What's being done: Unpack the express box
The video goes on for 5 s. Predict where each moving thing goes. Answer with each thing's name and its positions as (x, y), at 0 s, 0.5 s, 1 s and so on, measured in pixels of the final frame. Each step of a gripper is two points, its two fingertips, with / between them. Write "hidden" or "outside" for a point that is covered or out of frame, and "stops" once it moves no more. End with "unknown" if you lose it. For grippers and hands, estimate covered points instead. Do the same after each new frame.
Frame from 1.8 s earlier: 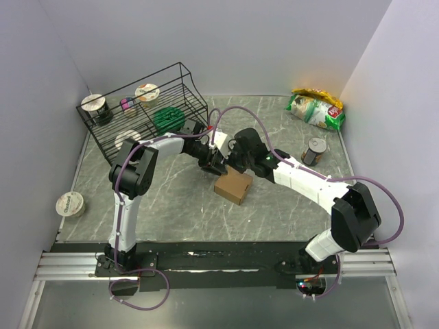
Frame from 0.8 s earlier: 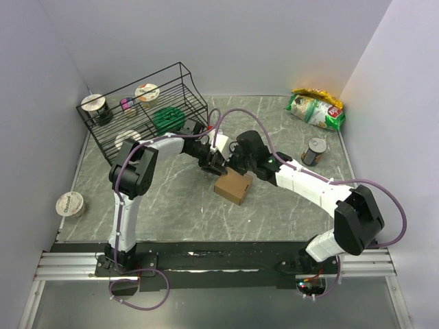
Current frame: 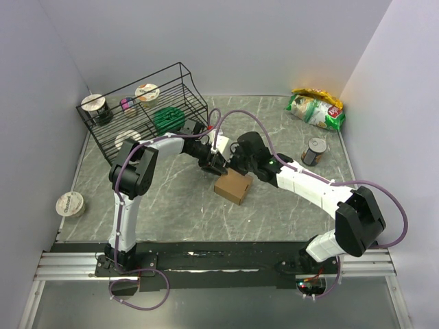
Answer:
robot's right gripper: (231, 164)/(232, 162) (233, 165)/(234, 163) (236, 168)/(237, 166) (242, 172)/(243, 169) (243, 165)/(244, 163) (239, 163)/(240, 161) (237, 163)/(239, 161) (234, 164)/(236, 162) stops

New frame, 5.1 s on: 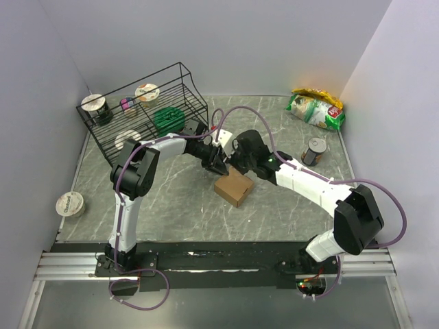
brown cardboard box: (234, 187) (234, 187) (234, 189) (234, 189) (231, 188) (231, 186) (231, 186) (229, 186) (227, 184) (226, 182) (226, 179)
robot's left gripper: (225, 175)/(228, 175) (225, 175)/(228, 175) (226, 176)/(229, 175) (226, 176)/(229, 175) (219, 175)/(225, 174) (224, 175)/(225, 175) (225, 175)/(226, 175) (223, 171)/(224, 171) (221, 170)/(223, 170) (214, 166)/(214, 166) (205, 165)/(215, 165)
robot's right gripper: (233, 163)/(234, 161) (234, 165)/(236, 163) (237, 168)/(239, 166) (238, 168)/(240, 166) (231, 167)/(232, 165) (231, 165)/(232, 163) (236, 166)/(237, 164) (237, 166)/(239, 164) (237, 165)/(238, 163) (230, 160)/(231, 158) (222, 158)/(223, 156)

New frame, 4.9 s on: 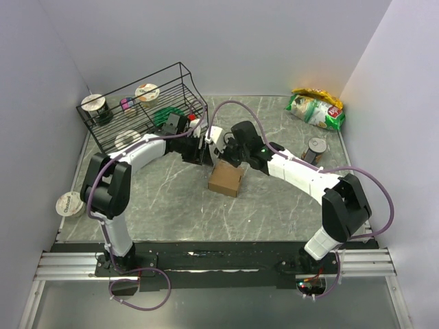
robot's left gripper: (202, 164)/(213, 165) (216, 170)/(223, 169) (216, 170)/(222, 169) (216, 170)/(223, 169) (216, 170)/(222, 169) (217, 171)/(223, 169) (217, 171)/(223, 169) (217, 170)/(222, 169) stops
robot's right gripper: (223, 158)/(224, 156) (225, 154)/(226, 152) (231, 158)/(232, 156) (231, 158)/(232, 156) (230, 158)/(231, 155) (230, 158)/(231, 156) (230, 158)/(231, 156) (233, 160)/(233, 158) (237, 163)/(238, 161) (246, 169)/(247, 167) (252, 173)/(253, 170)

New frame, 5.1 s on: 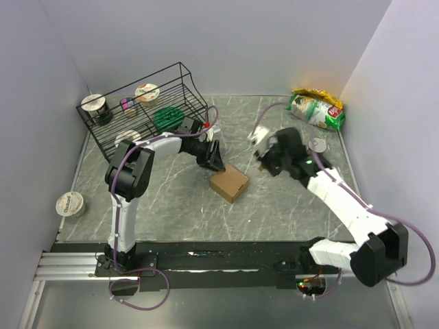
brown cardboard box: (229, 183) (229, 183) (229, 183) (229, 183) (226, 176) (223, 170) (221, 168) (218, 163) (220, 165) (225, 174) (225, 178)
yellow utility knife: (267, 164) (275, 148) (278, 153) (278, 158) (273, 158) (273, 155) (274, 154) (275, 156) (276, 156) (277, 160) (276, 160)
robot's left gripper: (218, 170)/(225, 170) (210, 157)/(224, 161) (202, 166)/(216, 175) (216, 173)/(221, 174) (213, 168)/(213, 168) (206, 145)/(206, 145) (208, 158)/(208, 158) (210, 157)/(210, 157) (219, 165)/(219, 165) (224, 176)/(224, 181) (229, 180)/(229, 205)
robot's right gripper: (262, 165)/(263, 163) (272, 149)/(275, 148) (273, 157)/(275, 156) (276, 158)/(278, 157) (269, 157)/(271, 156) (270, 155)/(272, 154) (272, 152)/(274, 151) (272, 155)/(274, 154) (273, 155)/(275, 155) (273, 159)/(276, 158) (273, 161)/(275, 160)

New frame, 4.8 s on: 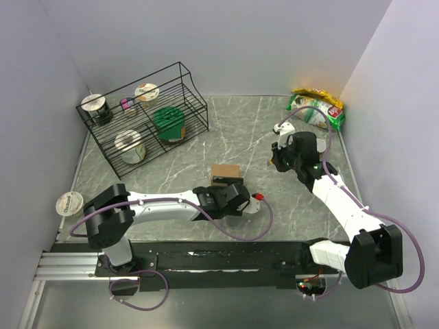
brown cardboard box: (225, 178) (225, 178) (225, 178) (226, 178) (223, 185) (220, 184) stops
yellow utility knife: (276, 160) (276, 161) (275, 162) (272, 163) (266, 156) (261, 158) (255, 158) (252, 158) stops
robot's left gripper: (222, 179)/(221, 200) (225, 134)/(232, 161) (218, 166)/(222, 185) (218, 163)/(224, 182) (217, 176)/(222, 190) (215, 173)/(221, 186) (210, 176)/(217, 189) stops
robot's right gripper: (273, 159)/(275, 158) (273, 161)/(275, 160) (274, 161)/(276, 160) (271, 162)/(274, 162) (264, 154)/(266, 154) (258, 156)/(259, 156) (251, 156)/(252, 157) (248, 156)/(249, 157) (245, 157)/(246, 158) stops

